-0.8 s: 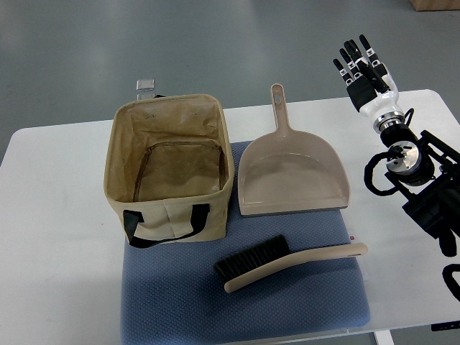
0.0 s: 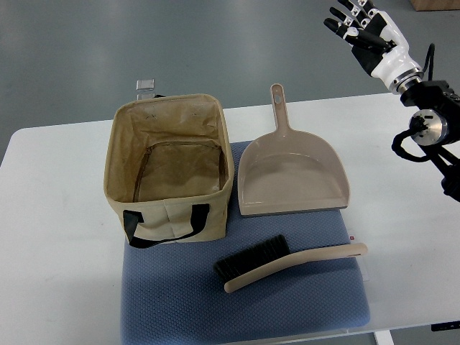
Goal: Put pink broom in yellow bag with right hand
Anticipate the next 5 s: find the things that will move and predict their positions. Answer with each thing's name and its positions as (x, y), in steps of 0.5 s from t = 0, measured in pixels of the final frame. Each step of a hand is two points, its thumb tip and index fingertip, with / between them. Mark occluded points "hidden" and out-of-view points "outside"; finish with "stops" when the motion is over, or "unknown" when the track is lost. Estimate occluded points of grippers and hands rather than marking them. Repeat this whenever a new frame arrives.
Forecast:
pink hand broom with black bristles: (285, 262) (285, 262) (285, 262) (285, 262) (285, 262) (284, 263) (287, 246) (306, 174) (298, 87) (230, 89) (188, 146)
black and white robot hand: (347, 37)/(341, 1) (347, 113)/(328, 74) (347, 189)/(316, 146) (347, 265)/(303, 219) (342, 271)/(304, 230) (332, 265)/(308, 241) (331, 234)/(317, 221) (354, 156)/(340, 143) (350, 71)/(335, 57) (276, 69)/(263, 57) (233, 120)/(207, 94)

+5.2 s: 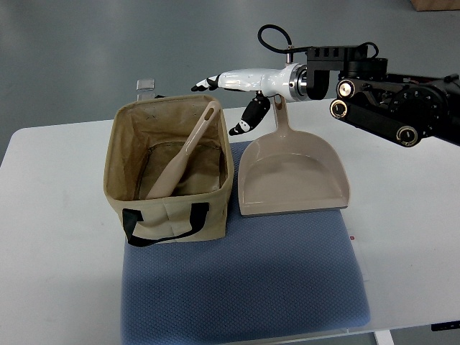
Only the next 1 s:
pink hand broom with black bristles: (180, 160) (189, 170) (189, 170)
black and white robot hand: (230, 133)/(192, 89) outside (357, 12)/(375, 5)

